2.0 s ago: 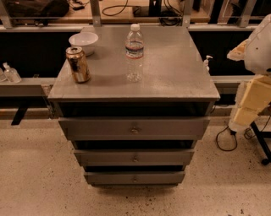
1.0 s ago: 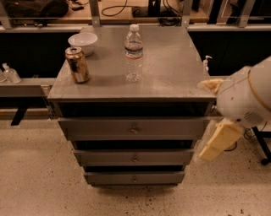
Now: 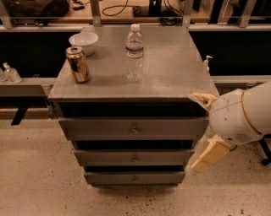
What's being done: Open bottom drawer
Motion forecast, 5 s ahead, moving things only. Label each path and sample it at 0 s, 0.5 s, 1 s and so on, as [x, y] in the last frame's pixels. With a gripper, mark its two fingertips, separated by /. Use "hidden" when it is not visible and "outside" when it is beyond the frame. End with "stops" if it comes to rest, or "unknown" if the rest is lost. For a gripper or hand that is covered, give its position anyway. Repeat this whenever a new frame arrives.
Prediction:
white gripper with yellow fingers: [189, 97]/[191, 171] [189, 105]/[185, 173] [189, 114]/[179, 175] [186, 123]/[173, 179] [176, 135]/[167, 188] [171, 140]/[165, 191] [167, 146]/[164, 194] [162, 154]/[165, 200] [162, 159]/[167, 202] [163, 164]/[169, 205] [161, 167]/[169, 206]

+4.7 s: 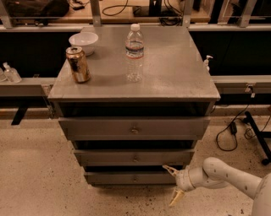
white gripper with yellow fingers: [163, 166]/[170, 206] [160, 167]/[168, 206] [157, 168]/[166, 205] [156, 171]/[166, 207] [157, 172]/[166, 207] [157, 169]/[166, 206] [158, 168]/[167, 205] [158, 169]/[167, 206] [162, 168]/[171, 203] [167, 166]/[174, 199] [170, 165]/[175, 195]

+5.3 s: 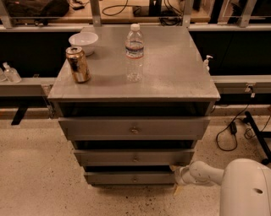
white gripper with yellow fingers: [170, 165]/[174, 195] [167, 166]/[173, 198] [164, 167]/[171, 200] [163, 168]/[170, 198] [162, 169]/[166, 191] [161, 171]/[162, 185] [160, 175]/[161, 183] [160, 175]/[161, 184] [160, 174]/[161, 187] [161, 168]/[165, 197] [161, 169]/[165, 198]

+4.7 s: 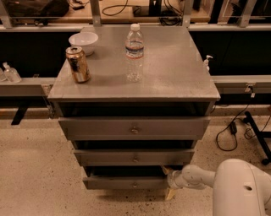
white gripper with yellow fingers: [161, 166]/[166, 200] [160, 171]/[164, 197] [160, 175]/[161, 195] [160, 178]/[161, 188] [159, 181]/[160, 188] [159, 181]/[160, 188] [159, 181]/[160, 188] [159, 179]/[161, 193] [159, 172]/[165, 206] [159, 175]/[163, 203] [158, 179]/[160, 201]

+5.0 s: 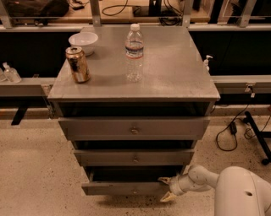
white gripper with yellow fingers: [158, 179]/[160, 201] [159, 181]/[161, 203] [159, 183]/[160, 202] [158, 185]/[161, 206] [158, 182]/[165, 211] [158, 178]/[169, 214] [158, 178]/[168, 214] [158, 182]/[165, 211] [158, 184]/[163, 208] [159, 187]/[164, 209] [160, 190]/[164, 211]

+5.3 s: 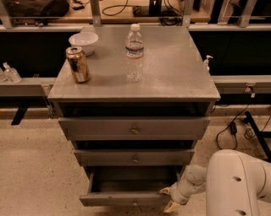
white gripper with yellow fingers: [160, 192]/[164, 212] [160, 192]/[170, 214] [160, 192]/[177, 214] [158, 178]/[171, 211] [156, 178]/[159, 194] [156, 181]/[158, 187] [156, 183]/[157, 186] [153, 183]/[154, 185] [152, 186]/[153, 188] [151, 190]/[152, 192] [150, 194]/[151, 197]

